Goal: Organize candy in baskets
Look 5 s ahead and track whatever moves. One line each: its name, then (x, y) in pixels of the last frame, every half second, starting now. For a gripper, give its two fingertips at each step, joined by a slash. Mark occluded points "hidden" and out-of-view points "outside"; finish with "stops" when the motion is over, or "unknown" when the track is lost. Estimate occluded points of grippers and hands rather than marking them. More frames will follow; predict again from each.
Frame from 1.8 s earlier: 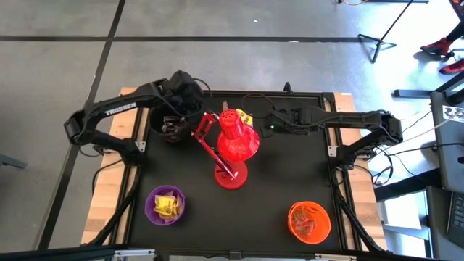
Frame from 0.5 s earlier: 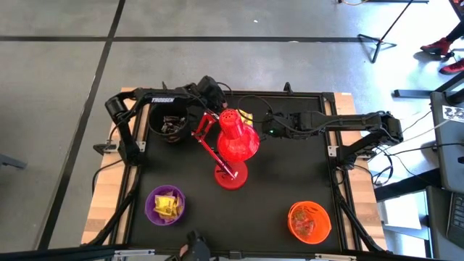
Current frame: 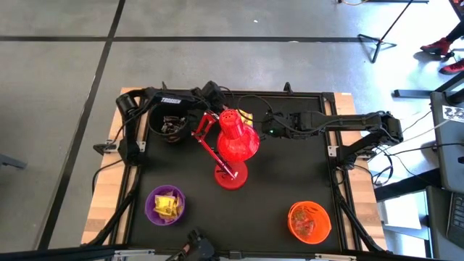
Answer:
pink wrapped candy: (225, 107) (225, 107) (225, 107) (208, 108) (191, 109) (174, 110) (186, 145) (199, 181) (206, 182) (210, 177) (210, 174)
left gripper: (228, 106)/(220, 113) (225, 107)/(223, 110) (225, 107)/(223, 110) (209, 110)/(207, 113) (192, 113)/(191, 116) (176, 116)/(175, 120) (186, 149)/(185, 152) (196, 181)/(195, 184) (202, 183)/(202, 186) (207, 178)/(206, 181) (208, 175)/(207, 178)
right gripper: (241, 133)/(241, 122) (241, 133)/(241, 122) (241, 133)/(241, 122) (241, 133)/(241, 123) (240, 134)/(240, 123) (240, 135)/(240, 124) (241, 154)/(242, 144) (242, 173)/(244, 165) (230, 187)/(232, 180) (223, 177)/(224, 167) (217, 178)/(218, 166)

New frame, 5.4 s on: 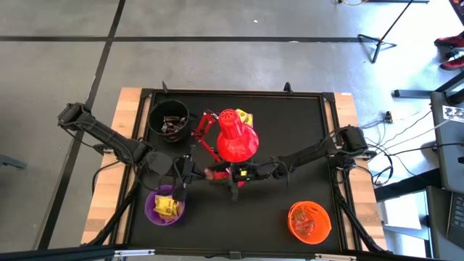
pink wrapped candy: (209, 174) (209, 173) (222, 177) (252, 187) (276, 200) (296, 213) (300, 218) stops
right gripper: (208, 181)/(207, 167) (205, 178)/(206, 170) (218, 181)/(218, 178) (249, 191)/(250, 187) (274, 202)/(274, 198) (293, 215)/(294, 211) (299, 225)/(299, 212) stops

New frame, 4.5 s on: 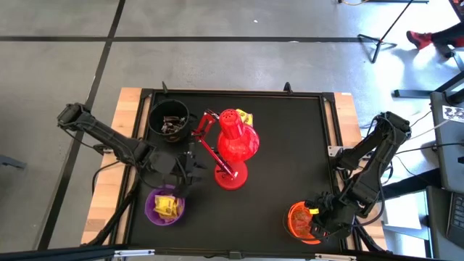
left gripper: (207, 167)/(203, 179) (207, 169)/(203, 180) (209, 164)/(206, 176) (209, 160)/(206, 172) (209, 159)/(206, 172) (209, 159)/(206, 172) (209, 161)/(205, 174) (206, 160)/(202, 172) (199, 156)/(197, 168) (193, 152)/(191, 163) (191, 149)/(189, 161)
right gripper: (299, 225)/(299, 212) (300, 225)/(300, 213) (301, 226)/(301, 214) (297, 221)/(299, 209) (279, 187)/(283, 178) (260, 159)/(266, 152) (259, 141)/(263, 132) (254, 132)/(258, 122) (246, 130)/(250, 120) (238, 128)/(241, 118) (236, 125)/(240, 115)

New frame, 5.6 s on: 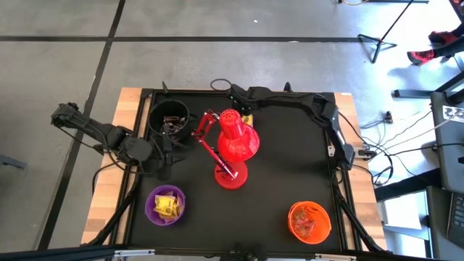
yellow candy packet: (240, 117) hidden (240, 124) hidden hidden hidden hidden (213, 172) (211, 173) (210, 174) (199, 170)
red desk lamp: (230, 147) (230, 147) (230, 147) (226, 154) (224, 158) (225, 157) (227, 151) (228, 146) stops
left gripper: (190, 147)/(187, 159) (191, 149)/(186, 160) (191, 151)/(186, 162) (194, 155)/(192, 166) (200, 159)/(199, 169) (209, 162)/(208, 171) (213, 162)/(212, 172) (215, 163)/(214, 172) (216, 167)/(215, 174) (214, 170)/(213, 173) (197, 168)/(196, 172)
right gripper: (236, 122)/(240, 112) (238, 120)/(239, 116) (238, 125)/(239, 121) (229, 153)/(229, 150) (223, 171)/(222, 167) (220, 172)/(220, 168) (217, 173)/(217, 170) (215, 175)/(215, 172) (212, 176)/(212, 173) (212, 181)/(212, 170) (216, 184)/(215, 170)

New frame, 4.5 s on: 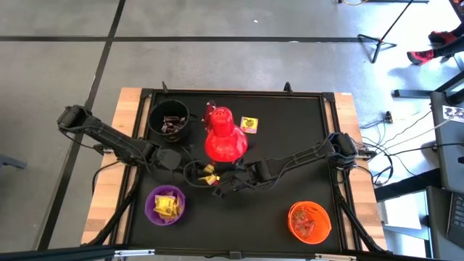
yellow candy packet: (210, 174) (199, 170) (167, 186) (165, 202) (167, 205) stops
left gripper: (214, 170)/(213, 173) (197, 168)/(196, 172) (167, 183)/(165, 187) (164, 197)/(161, 201) (169, 186)/(160, 195) (168, 171)/(160, 181) (171, 169)/(161, 178) (175, 169)/(162, 178) stops
right gripper: (212, 181)/(212, 170) (216, 184)/(215, 170) (220, 186)/(220, 170) (221, 185)/(222, 170) (225, 183)/(227, 168) (225, 180)/(227, 165) (222, 178)/(223, 163) (218, 176)/(218, 162) (214, 176)/(214, 162) (214, 174)/(214, 160) (215, 171)/(216, 157)

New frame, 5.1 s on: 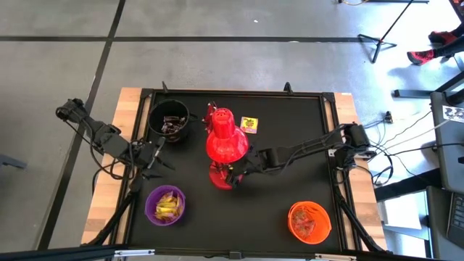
yellow candy packet: (249, 125) (249, 125) (249, 125) (247, 125) (245, 126) hidden hidden (214, 184) (213, 186) (208, 184) (192, 178)
left gripper: (175, 169)/(163, 178) (176, 168)/(165, 177) (177, 167)/(167, 176) (179, 167)/(170, 176) (182, 167)/(174, 176) (183, 167)/(177, 175) (196, 167)/(191, 180) (210, 170)/(205, 185) (213, 179)/(208, 186) (208, 180)/(206, 183) (191, 177)/(189, 180)
right gripper: (215, 170)/(216, 157) (227, 154)/(227, 141) (238, 138)/(238, 126) (243, 130)/(243, 122) (243, 129)/(243, 125) (235, 144)/(235, 141) (225, 167)/(225, 163) (216, 186)/(216, 182) (215, 187)/(214, 182) (216, 187)/(215, 176) (219, 182)/(219, 170)

